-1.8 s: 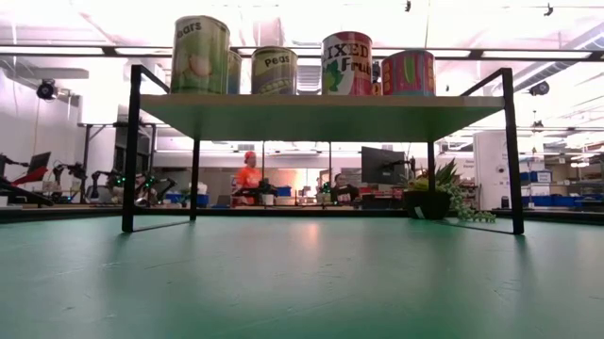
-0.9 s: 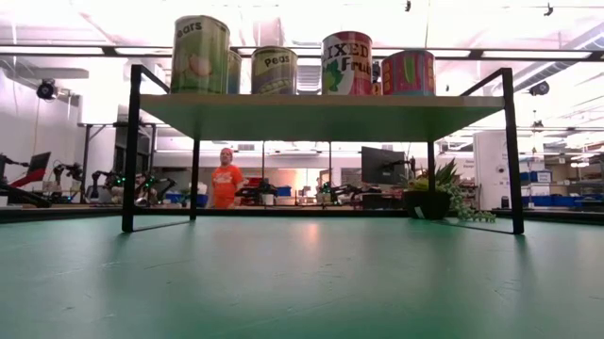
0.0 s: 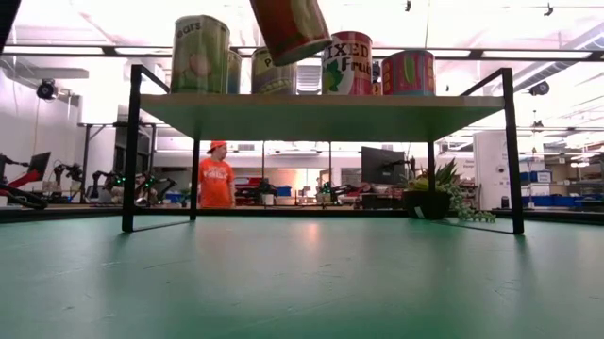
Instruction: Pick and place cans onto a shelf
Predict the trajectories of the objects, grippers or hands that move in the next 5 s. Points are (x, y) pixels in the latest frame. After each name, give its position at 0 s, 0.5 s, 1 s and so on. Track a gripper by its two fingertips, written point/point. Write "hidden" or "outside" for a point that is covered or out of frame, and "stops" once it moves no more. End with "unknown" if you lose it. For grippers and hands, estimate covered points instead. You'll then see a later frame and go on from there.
pineapple can: (287, 15) (284, 28) (277, 18) (270, 20) (268, 33) (261, 45) (261, 45) (258, 46) (254, 47) stops
robot's left gripper: outside (275, 5)/outside outside (264, 4)/outside (265, 18)/outside (258, 36)/(267, 18) (259, 36)/(267, 18) (259, 36)/(268, 18) (259, 37)/(268, 18) (266, 32)/(276, 14) outside

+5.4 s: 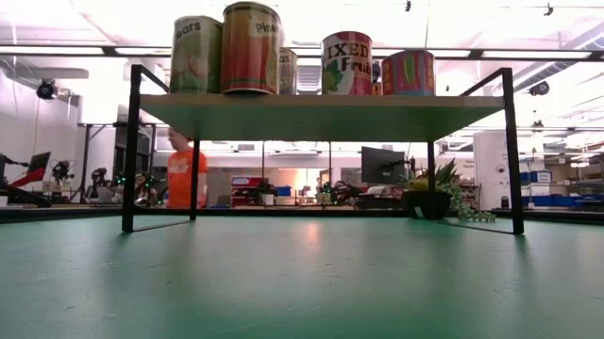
robot's left gripper: outside outside outside outside (217, 5)/(217, 5) outside outside (229, 3)/(229, 3) (228, 3)/(228, 3) (231, 6)/(231, 6) (234, 9)/(234, 9)
robot's right gripper: outside outside outside outside outside outside (259, 13)/(259, 13) (265, 29)/(265, 29) (270, 20)/(270, 20) (270, 15)/(270, 15) (268, 3)/(268, 3)

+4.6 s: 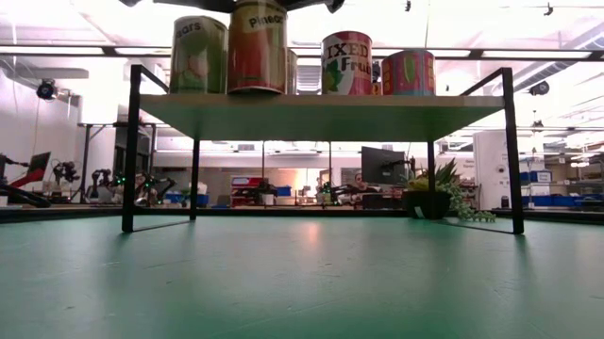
pineapple can: (258, 46) (260, 47) (261, 47) (269, 49) (271, 49) (271, 49) (271, 49) (268, 48) (267, 48) (269, 49) (274, 51)
robot's left gripper: (232, 8)/(232, 8) (234, 6)/(234, 6) (240, 9)/(240, 9) (246, 18)/(246, 18) (243, 12)/(243, 12) (259, 13)/(259, 13) (263, 18)/(263, 18) (263, 18)/(263, 18) (254, 13)/(254, 13) (256, 17)/(256, 17) (253, 21)/(253, 21)
robot's right gripper: (268, 10)/(268, 10) outside (277, 15)/(277, 15) (276, 15)/(276, 15) (273, 9)/(273, 9) (297, 15)/(297, 15) (300, 31)/(300, 31) (298, 26)/(298, 26) (299, 20)/(299, 20) (272, 18)/(272, 18) (270, 27)/(270, 27)

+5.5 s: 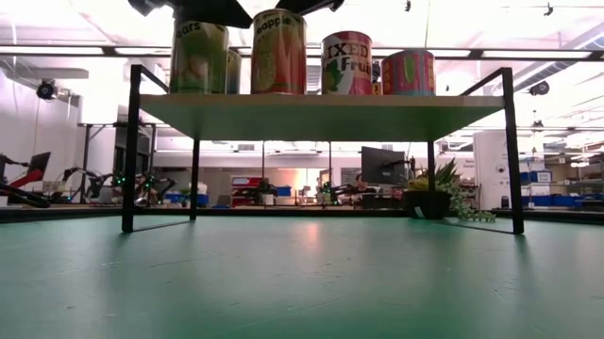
pineapple can: (278, 53) (278, 53) (278, 53) (276, 53) (272, 54) (270, 54) stops
robot's left gripper: (248, 24)/(248, 24) (243, 12)/(243, 12) outside outside outside outside outside outside outside stops
robot's right gripper: (272, 25)/(272, 25) (273, 9)/(273, 9) (311, 15)/(311, 15) (308, 25)/(308, 25) (301, 35)/(301, 35) (297, 30)/(297, 30) (294, 28)/(294, 28) (288, 24)/(288, 24) (296, 23)/(296, 23) (302, 32)/(302, 32) (296, 45)/(296, 45)

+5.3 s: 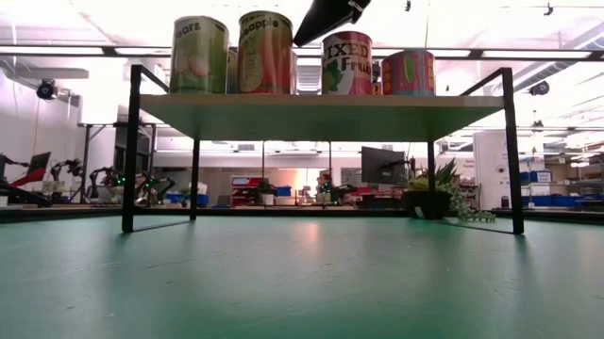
robot's left gripper: outside outside outside outside outside outside outside outside outside outside (223, 35)/(223, 35)
robot's right gripper: (295, 44)/(295, 44) (293, 37)/(294, 37) (296, 39)/(296, 39) (301, 55)/(301, 55) (296, 61)/(296, 61) (294, 59)/(294, 59) (295, 23)/(295, 23) outside outside outside outside

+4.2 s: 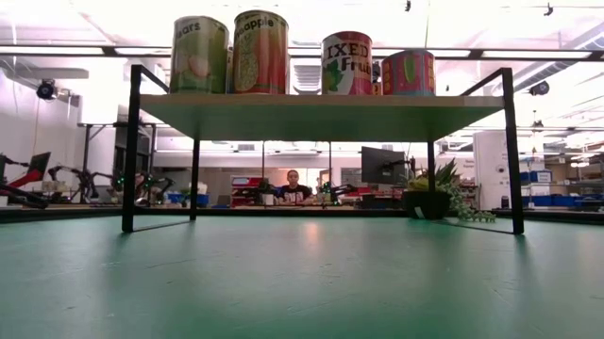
robot's left gripper: outside (223, 14)/(223, 14) (224, 42)/(224, 42) (220, 60)/(220, 60) (219, 59)/(219, 59) (219, 56)/(219, 56) (217, 54)/(217, 54) (219, 47)/(219, 47) (221, 25)/(221, 25) outside outside

